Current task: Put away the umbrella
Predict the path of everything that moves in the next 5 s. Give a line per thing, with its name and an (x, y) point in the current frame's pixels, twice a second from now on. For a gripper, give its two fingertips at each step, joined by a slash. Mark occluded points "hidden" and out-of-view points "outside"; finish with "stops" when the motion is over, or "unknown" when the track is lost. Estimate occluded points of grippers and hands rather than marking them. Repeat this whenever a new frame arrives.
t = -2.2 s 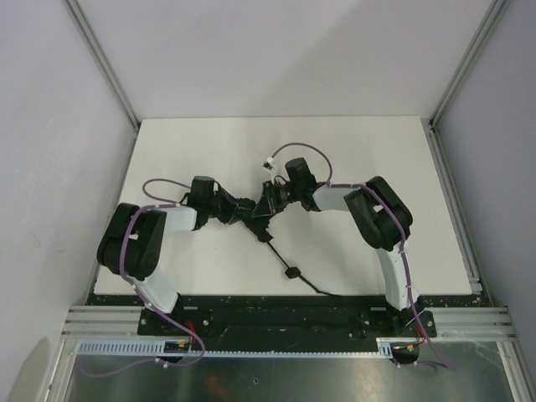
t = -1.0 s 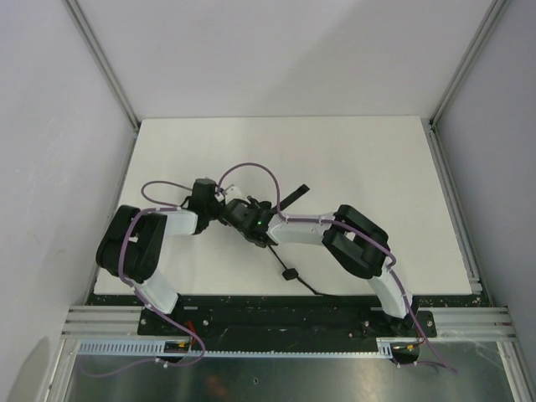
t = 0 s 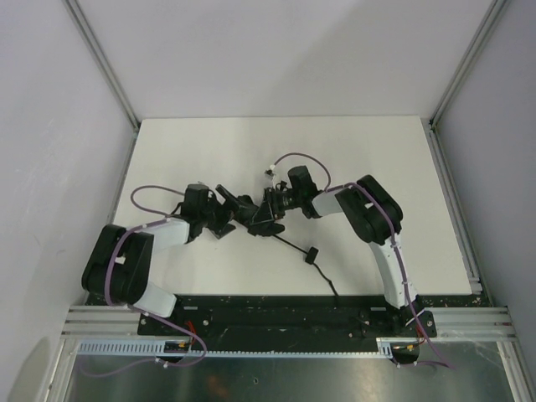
robot's left gripper: (235, 226)/(249, 206) (247, 217)/(251, 211) (246, 217)/(251, 209) (246, 218)/(251, 211) (246, 219)/(251, 211) (245, 218)/(249, 211) (234, 225)/(245, 203) (238, 224)/(247, 206) (245, 216)/(246, 214) stops
robot's right gripper: (252, 223)/(254, 223) (255, 223)/(257, 223) (254, 219)/(264, 218) (254, 220)/(274, 204) (244, 231)/(258, 213) (253, 218)/(256, 215) (246, 217)/(251, 211) (249, 221)/(251, 219) (250, 222)/(257, 219) (243, 238)/(259, 221) (253, 228)/(258, 223)

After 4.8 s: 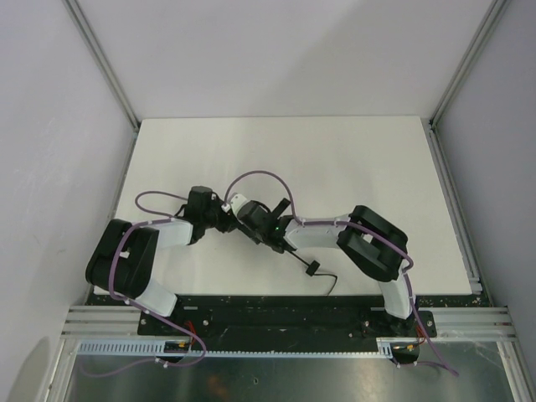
robot's left gripper: (245, 219)/(247, 216) (237, 222)/(247, 207) (238, 223)/(250, 204) (247, 213)/(250, 209) (248, 215)/(250, 210) (247, 216)/(250, 210) (242, 225)/(254, 203) (248, 225)/(254, 215) (251, 225)/(258, 213) (251, 222)/(257, 210) (257, 209)/(261, 201)
robot's right gripper: (253, 230)/(259, 223) (249, 224)/(254, 219) (249, 226)/(252, 225) (251, 223)/(256, 224) (255, 222)/(274, 213) (255, 226)/(264, 219) (253, 224)/(258, 220) (251, 231)/(257, 227) (254, 231)/(260, 227) (248, 231)/(255, 227) (245, 225)/(267, 216)

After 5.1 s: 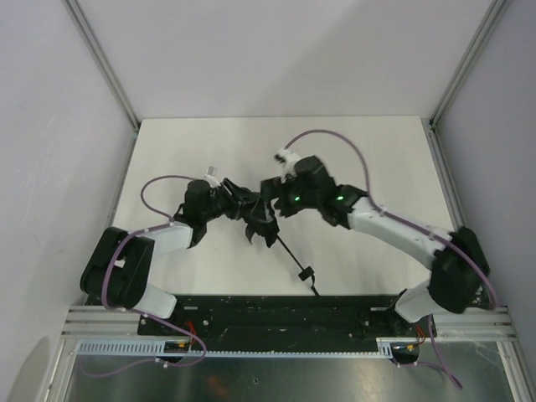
black folding umbrella: (267, 225) (270, 201) (269, 186) (270, 178) (272, 178) (279, 195) (283, 209) (283, 217) (283, 219) (280, 222) (269, 234)
robot's left gripper: (258, 203)/(262, 196) (264, 170)/(263, 167) (262, 152)/(259, 150) (261, 144)/(257, 142) (265, 145)/(260, 143) (274, 162)/(268, 158) (276, 175)/(270, 170) (272, 185)/(270, 179) (268, 188)/(268, 181) (264, 189)/(266, 181) (263, 197)/(267, 189)
robot's right gripper: (252, 214)/(274, 207) (305, 172)/(324, 182) (273, 197)/(276, 218) (254, 199)/(250, 220) (252, 201)/(249, 209) (251, 189)/(251, 189) (279, 168)/(279, 168) (288, 177)/(288, 177) (284, 186)/(284, 186) (268, 199)/(268, 199) (261, 215)/(261, 215)

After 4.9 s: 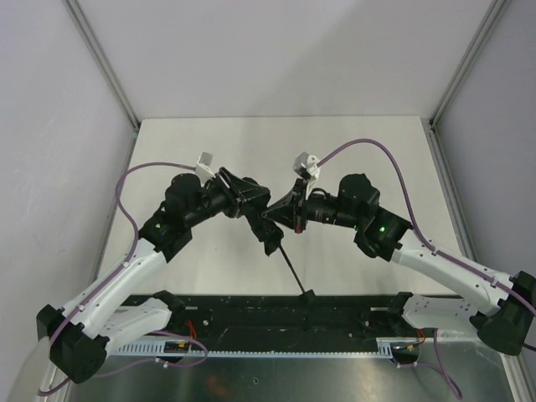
black folding umbrella: (270, 233) (264, 239) (264, 233) (254, 217) (246, 196) (245, 193) (250, 213) (248, 210) (219, 174) (196, 178) (193, 177)
robot's left gripper: (263, 196)/(267, 188) (259, 204)/(265, 196) (257, 199)/(262, 191) (249, 183)/(257, 179) (237, 150)/(249, 154) (241, 164)/(253, 169) (251, 199)/(262, 204) (246, 194)/(257, 198) (217, 155)/(227, 152) (185, 174)/(192, 165) (170, 162)/(187, 146)
robot's right gripper: (261, 214)/(261, 214) (253, 224)/(253, 224) (239, 246)/(239, 246) (243, 263)/(244, 248) (286, 204)/(301, 193) (292, 225)/(307, 217) (292, 227)/(308, 220) (296, 227)/(311, 219) (298, 227)/(314, 220) (301, 227)/(316, 219) (308, 223)/(326, 216)

